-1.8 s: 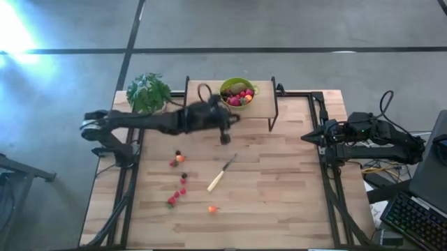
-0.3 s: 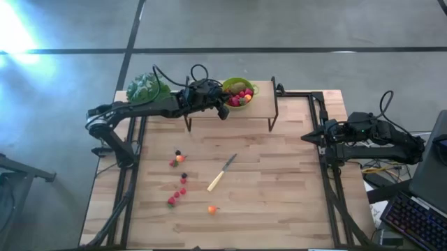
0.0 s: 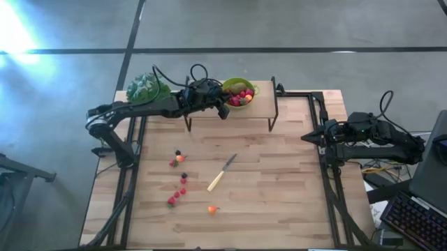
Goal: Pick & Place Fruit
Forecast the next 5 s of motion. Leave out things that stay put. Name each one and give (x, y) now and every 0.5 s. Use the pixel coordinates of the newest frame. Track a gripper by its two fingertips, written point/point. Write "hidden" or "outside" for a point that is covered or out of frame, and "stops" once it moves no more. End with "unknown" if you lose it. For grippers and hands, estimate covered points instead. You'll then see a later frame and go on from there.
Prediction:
robot's left gripper: (229, 93)/(230, 95) (228, 91)/(232, 96) (228, 119)/(228, 127) (219, 178)/(216, 186) (218, 195)/(213, 206) (214, 202)/(208, 215) (213, 203)/(208, 216) (216, 204)/(212, 217) (216, 203)/(212, 215) (215, 205)/(213, 212) (227, 194)/(224, 201)

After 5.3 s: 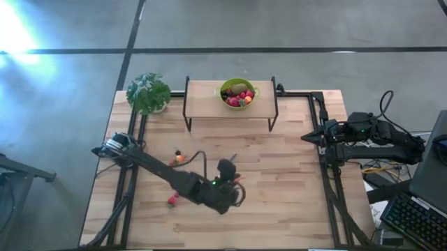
orange-red cherry: (237, 180) (247, 136) (236, 92) (231, 87) (230, 90) stops
robot's left gripper: (240, 174)/(238, 180) (248, 130)/(248, 138) (236, 90)/(239, 96) (230, 84)/(234, 90) (230, 87)/(233, 92) (229, 87)/(233, 94) (228, 89)/(232, 99) (214, 122)/(214, 134) (196, 150)/(195, 162) (184, 158)/(187, 168) (188, 166)/(192, 174)

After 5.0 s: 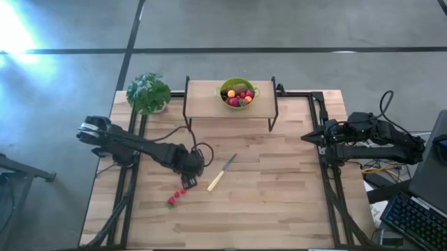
blackberry: hidden hidden hidden hidden hidden hidden (244, 119) (239, 86) (237, 82) (237, 82) hidden
robot's left gripper: (188, 166)/(192, 174) (187, 168)/(190, 177) (189, 171)/(190, 174) (190, 172)/(190, 172) (204, 168)/(204, 168) (239, 153)/(239, 154) (249, 116)/(249, 116) (242, 83)/(242, 83) (238, 79)/(239, 79) (239, 79)/(240, 79) (236, 80)/(239, 83)

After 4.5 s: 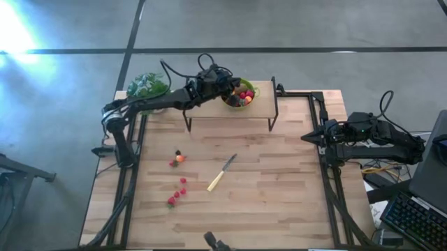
blackberry: (237, 82) hidden hidden (230, 89) stops
robot's left gripper: (239, 79)/(240, 79) (236, 80)/(239, 83) (227, 96)/(229, 105) (203, 129)/(204, 139) (191, 152)/(190, 161) (183, 159)/(182, 167) (178, 162)/(177, 168) (181, 162)/(180, 167) stops

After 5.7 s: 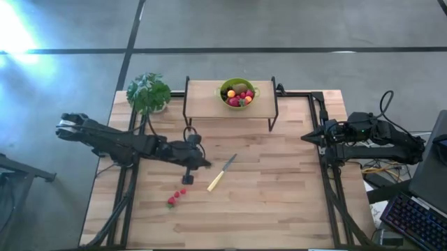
strawberry with green leaves: (207, 165) (221, 147) (237, 108) (244, 92) (242, 94) stops
robot's left gripper: (210, 164)/(210, 164) (223, 148)/(223, 148) (239, 104)/(239, 104) (246, 90)/(246, 90) (242, 92)/(242, 93) (241, 91)/(243, 95) (237, 91)/(240, 100) (218, 129)/(217, 139) (198, 157)/(196, 167) (188, 170)/(186, 179) (185, 173)/(183, 182)

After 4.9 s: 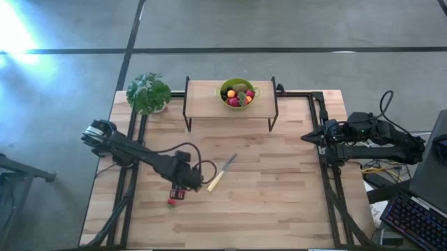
red raspberry: hidden hidden hidden hidden hidden hidden hidden hidden (239, 114) (232, 86) (230, 85)
robot's left gripper: (185, 173)/(184, 182) (185, 176)/(184, 184) (187, 178)/(186, 184) (184, 178)/(183, 184) (184, 179)/(184, 183) (185, 179)/(184, 183) (208, 178)/(207, 183) (232, 165)/(231, 170) (239, 110)/(241, 115) (230, 82)/(233, 86) (227, 81)/(230, 84)

